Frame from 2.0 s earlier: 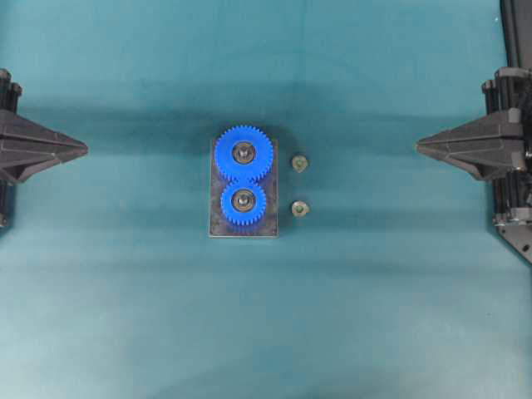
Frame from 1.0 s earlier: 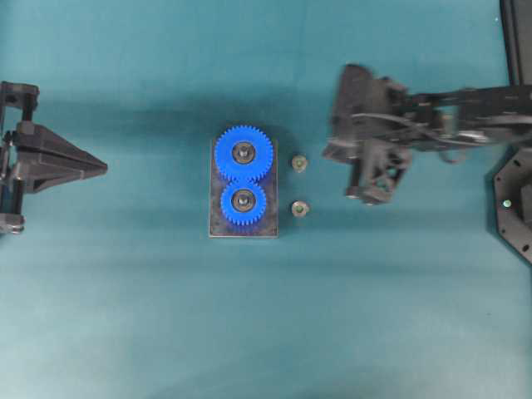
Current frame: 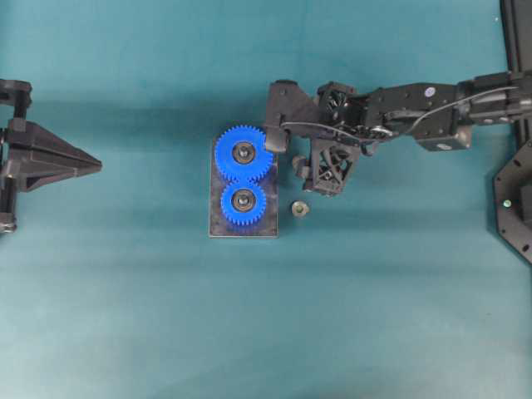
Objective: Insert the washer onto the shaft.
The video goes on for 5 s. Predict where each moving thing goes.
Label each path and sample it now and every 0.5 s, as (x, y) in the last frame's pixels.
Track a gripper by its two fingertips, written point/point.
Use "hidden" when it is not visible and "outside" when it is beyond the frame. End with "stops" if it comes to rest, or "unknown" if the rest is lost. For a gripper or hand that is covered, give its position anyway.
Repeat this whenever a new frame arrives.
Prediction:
small metal washer: (299, 163) (299, 162) (299, 160) (286, 158) (255, 153) (243, 152) stops
robot's left gripper: (85, 159)/(84, 162) (82, 157)/(82, 161) (82, 158)/(82, 161) (82, 158)/(82, 161) (81, 158)/(81, 162) (73, 157)/(72, 160) stops
robot's right gripper: (297, 176)/(303, 135) (298, 183)/(303, 146) (301, 176)/(303, 160) (292, 159)/(294, 142) (246, 154)/(248, 136) (242, 161)/(244, 143) (242, 160)/(244, 142) (244, 159)/(245, 142) (246, 164)/(248, 135) (252, 163)/(255, 123) (305, 192)/(309, 152)

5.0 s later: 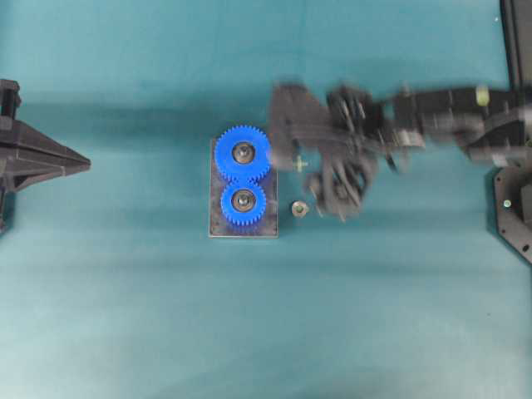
small metal washer: (300, 209) (300, 209) (300, 209) (300, 207) (300, 205) (278, 199) (252, 198) (245, 201) stops
robot's right gripper: (304, 190)/(309, 150) (307, 225)/(310, 188) (300, 229)/(303, 193) (298, 223)/(300, 199) (305, 219)/(307, 203) (274, 202)/(276, 184) (244, 206)/(246, 187) (243, 208)/(244, 190) (242, 208)/(243, 190) stops

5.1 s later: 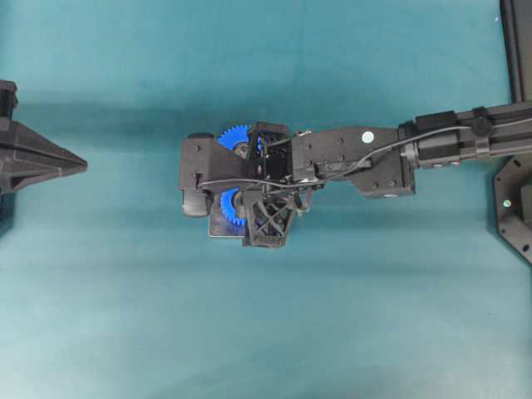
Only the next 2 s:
robot's right gripper: (241, 211)/(242, 194) (239, 224)/(241, 180) (256, 201)/(257, 154) (301, 184)/(302, 135) (341, 167)/(346, 118)

